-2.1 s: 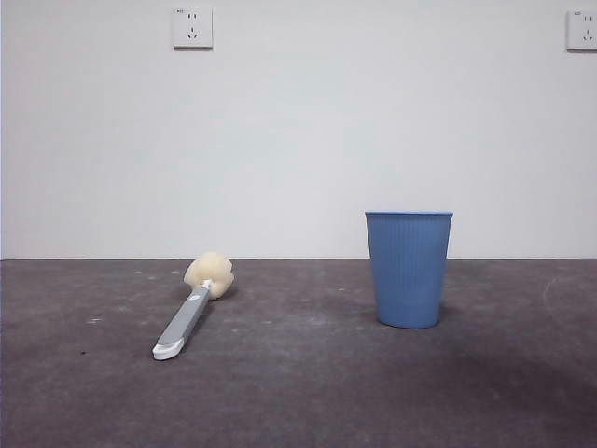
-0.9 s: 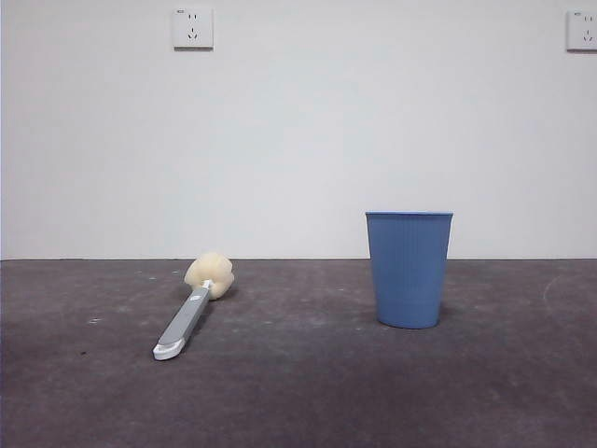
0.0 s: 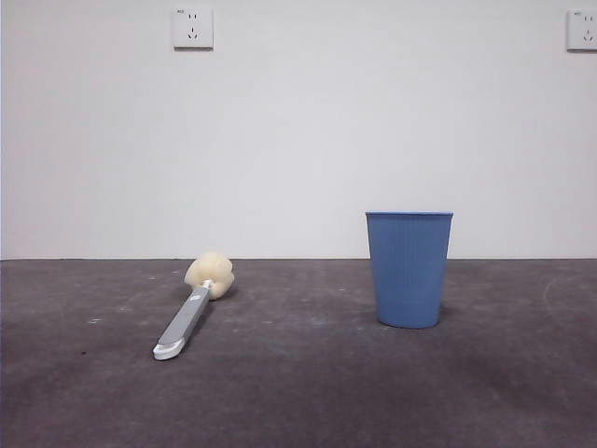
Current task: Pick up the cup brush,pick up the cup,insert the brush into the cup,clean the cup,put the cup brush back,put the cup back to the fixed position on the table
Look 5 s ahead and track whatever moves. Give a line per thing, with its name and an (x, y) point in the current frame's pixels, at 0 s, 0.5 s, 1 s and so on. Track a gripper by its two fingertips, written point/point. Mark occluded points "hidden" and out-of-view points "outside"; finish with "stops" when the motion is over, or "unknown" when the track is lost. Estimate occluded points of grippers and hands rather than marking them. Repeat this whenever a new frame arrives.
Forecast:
cup brush with grey handle and cream sponge head: (196, 302) (196, 302) (196, 302) (196, 302) (196, 302) (200, 302) (215, 296) (215, 224) (170, 61) (152, 47) (155, 51)
left gripper: outside outside (58, 138)/(136, 76) (117, 231)/(207, 219) (112, 309)/(203, 317) (139, 334)/(187, 342) (160, 328)/(182, 338) (152, 247)/(173, 256) (87, 78)/(104, 86) (61, 61)/(75, 70) (59, 63)/(73, 73)
right gripper: outside outside outside outside outside outside outside outside (491, 38)/(567, 111) (413, 210)/(504, 235) (381, 259)/(466, 270)

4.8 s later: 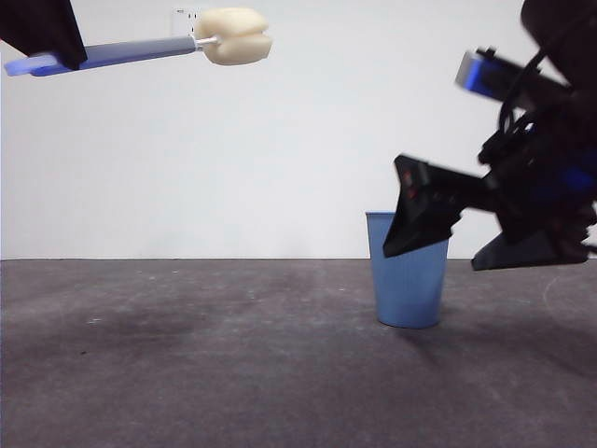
cup brush with grey handle and cream sponge head: (157, 48) (152, 57) (151, 59) (149, 66) (180, 145) (214, 201) (251, 227) (262, 259) (255, 252) (268, 251) (243, 255)
blue ribbed plastic cup: (409, 268) (409, 268) (409, 268) (415, 265) (461, 257) (492, 248) (465, 253) (437, 273) (459, 269) (432, 264) (447, 253)
left gripper: (63, 61)/(77, 70) (52, 68)/(65, 77) (51, 68)/(64, 77) (42, 72)/(54, 81) (17, 136)/(24, 146) (2, 184)/(6, 195) (39, 210)/(41, 221) (63, 235)/(59, 246) (36, 228)/(32, 239) (79, 232)/(75, 243) (48, 252)/(44, 263)
right gripper: (385, 254)/(473, 266) (374, 268)/(455, 276) (366, 269)/(435, 274) (371, 263)/(431, 268) (430, 286)/(472, 272) (475, 301)/(502, 275) (468, 319)/(486, 288) (451, 345)/(464, 306) (471, 336)/(484, 300) (448, 334)/(459, 297) (456, 322)/(470, 285)

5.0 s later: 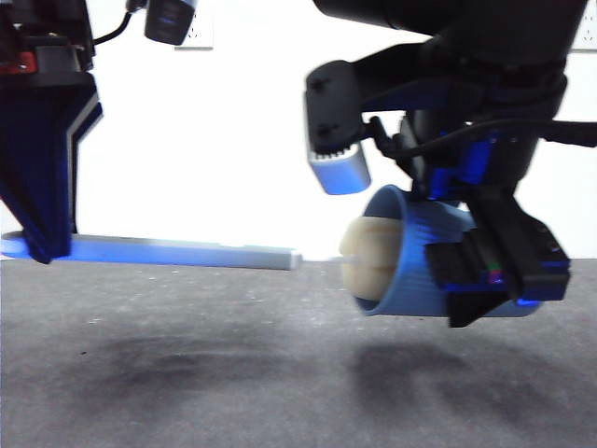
cup brush with grey handle and cream sponge head: (244, 256) (212, 239) (191, 195) (203, 279) (211, 295) (215, 301) stops
blue ribbed plastic cup: (445, 256) (500, 181) (515, 108) (506, 46) (502, 45) (444, 87) (403, 186) (403, 240) (401, 255) (404, 266) (406, 268)
left gripper: (49, 252)/(45, 263) (22, 246)/(23, 257) (102, 212)/(117, 220) (145, 303)/(167, 313) (153, 330)/(193, 331) (152, 270)/(209, 264) (112, 135)/(176, 115) (88, 83)/(151, 58) (85, 85)/(148, 60) (83, 87)/(145, 63) (64, 100)/(124, 79)
right gripper: (454, 326)/(468, 288) (490, 240)/(515, 214) (478, 138)/(537, 120) (446, 44)/(543, 33) (441, 38)/(540, 36) (392, 87)/(479, 92) (360, 193)/(432, 199) (364, 247)/(429, 248) (362, 263)/(426, 262) (372, 276)/(439, 273) (436, 219)/(513, 228)

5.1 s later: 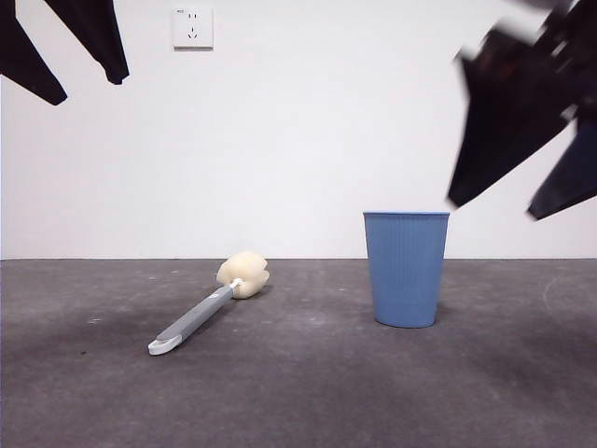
left gripper: (60, 104)/(118, 83) (80, 98)/(96, 91) (93, 93)/(102, 87) outside outside outside outside outside outside outside outside
right gripper: (452, 203)/(532, 216) (537, 100)/(553, 114) (540, 104)/(554, 115) (541, 105)/(554, 116) (541, 105)/(554, 116) (541, 105)/(554, 116) (541, 105)/(554, 116) (541, 105)/(554, 116) (551, 95)/(564, 106) (581, 68)/(593, 78) outside

